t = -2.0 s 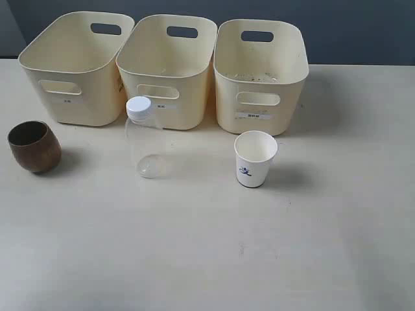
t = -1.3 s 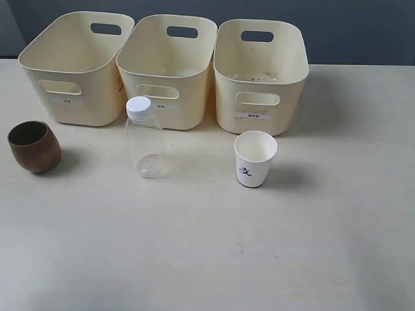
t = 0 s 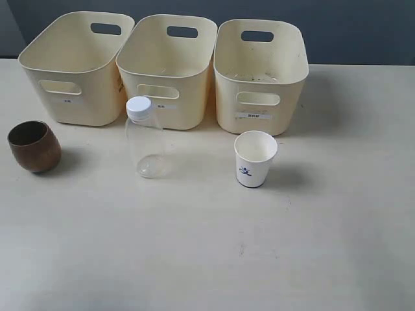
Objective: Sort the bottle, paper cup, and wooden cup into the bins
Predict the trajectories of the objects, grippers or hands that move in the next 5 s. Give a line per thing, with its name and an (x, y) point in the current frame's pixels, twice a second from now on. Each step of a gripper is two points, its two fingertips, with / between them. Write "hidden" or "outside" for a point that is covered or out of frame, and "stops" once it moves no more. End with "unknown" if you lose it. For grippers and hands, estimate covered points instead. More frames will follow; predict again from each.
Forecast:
white paper cup: (255, 159) (255, 159) (255, 159) (255, 159) (255, 159) (255, 159) (255, 159) (257, 159) (200, 58) (171, 27) (163, 63)
robot's right gripper: outside outside (306, 32)/(306, 32) (246, 113)/(247, 112) (234, 145)/(247, 124) (230, 162)/(244, 142) (233, 171)/(247, 152) (245, 164)/(245, 164) (192, 59)/(193, 59) (156, 17)/(156, 17) (157, 55)/(158, 54)

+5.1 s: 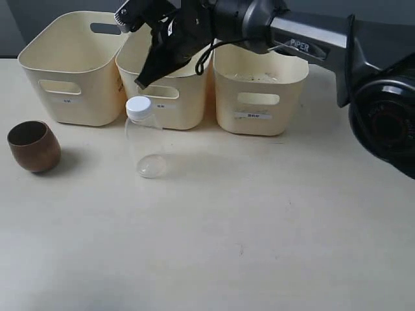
white paper cup: (162, 73) (162, 80) (158, 86) (160, 87) stops
clear plastic bottle: (145, 137) (145, 137) (145, 137) (145, 137) (145, 137) (145, 137) (145, 137) (145, 138) (148, 138) (178, 102) (225, 42)
robot's right gripper: (160, 62)/(160, 62) (162, 70)/(163, 68) (157, 69)/(166, 60) (130, 44)/(158, 27) (101, 77)/(131, 61) (120, 111)/(147, 92) (121, 114)/(147, 95) (124, 112)/(145, 97) (125, 116)/(145, 101) (125, 35)/(147, 14) outside

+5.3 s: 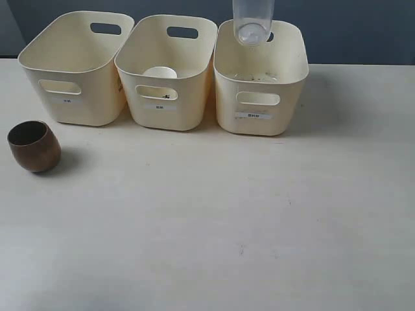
clear plastic bottle: (254, 6) (255, 38) (248, 62) (248, 67) (247, 70) (245, 72) stops
robot's right gripper: outside (247, 11)/(268, 3) (240, 40)/(259, 33) (240, 44)/(259, 37) (239, 48)/(258, 42) (236, 49)/(259, 42) (233, 23)/(257, 18) (151, 29)/(174, 14) (12, 80)/(27, 44) (38, 138)/(36, 107) (28, 158)/(17, 121)

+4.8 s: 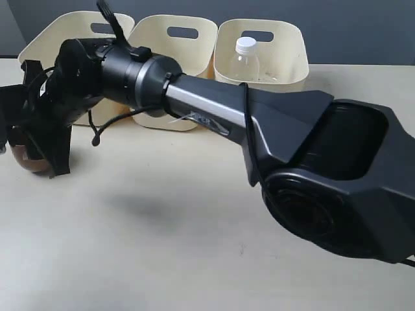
brown wooden cup: (34, 146) (36, 146) (37, 147) (40, 147) (42, 147) (42, 146) (37, 82) (31, 1) (56, 24) (80, 48) (89, 60)
robot's right gripper: (29, 156)/(20, 119) (32, 166)/(20, 130) (32, 158)/(19, 124) (42, 168)/(29, 135) (48, 178)/(36, 146) (43, 163)/(41, 159) (44, 136)/(43, 131) (33, 18)/(35, 12) (45, 23)/(48, 18) (81, 63)/(82, 59) (80, 62)/(82, 57)

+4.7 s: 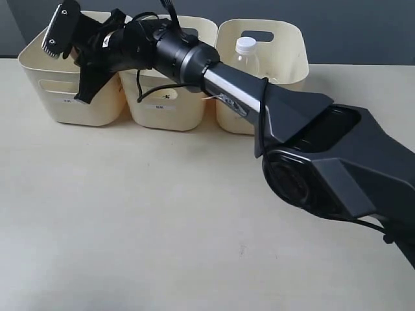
brown wooden cup: (89, 58) (89, 61) (91, 67) (92, 74) (97, 79) stops
robot's right gripper: (81, 62)/(83, 58) (77, 65)/(84, 51) (68, 37)/(75, 24) outside (58, 36)/(58, 36) (53, 36)/(53, 36) (82, 31)/(83, 31) (213, 46)/(213, 46) (335, 94)/(335, 94) outside outside

